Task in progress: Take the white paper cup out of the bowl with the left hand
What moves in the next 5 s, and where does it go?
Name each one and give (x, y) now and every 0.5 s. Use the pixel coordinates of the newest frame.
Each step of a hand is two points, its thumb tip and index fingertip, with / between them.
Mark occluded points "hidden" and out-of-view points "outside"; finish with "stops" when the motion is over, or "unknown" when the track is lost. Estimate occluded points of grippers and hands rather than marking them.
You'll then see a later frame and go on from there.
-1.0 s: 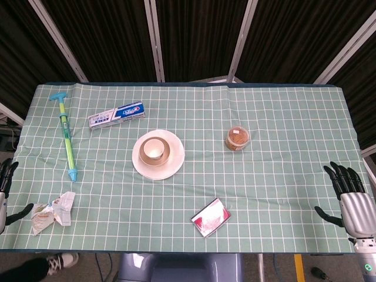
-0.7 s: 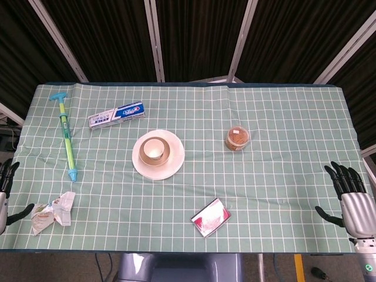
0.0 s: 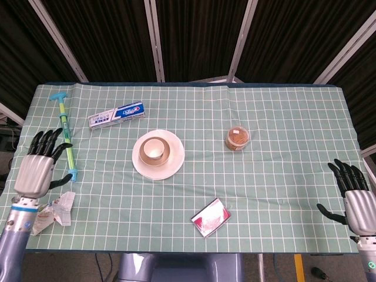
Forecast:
white paper cup: (154, 149) (154, 149) (154, 149) (155, 148) (155, 147) (145, 155) (126, 179) (135, 200) (136, 203) (135, 202) (146, 192)
left robot hand: (71, 175)/(72, 145) (115, 161)/(118, 145) (137, 158)/(140, 147) (147, 157)/(149, 150) (150, 158)/(150, 154) (137, 168)/(137, 165) (117, 191)/(117, 188) (125, 211)/(125, 207) (127, 214)/(128, 211) (125, 213)/(126, 210) (125, 214)/(142, 191)
right robot hand: (318, 204)/(328, 163) (323, 203)/(337, 161) (327, 202)/(343, 160) (331, 199)/(349, 158) (334, 199)/(353, 157) (333, 200)/(352, 158) (331, 201)/(349, 159) stops

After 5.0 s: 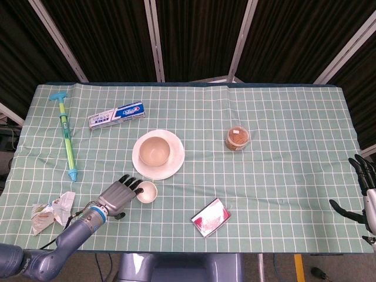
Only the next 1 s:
left robot hand: (125, 214)/(142, 191) (125, 208)/(142, 183) (106, 194)/(117, 161)

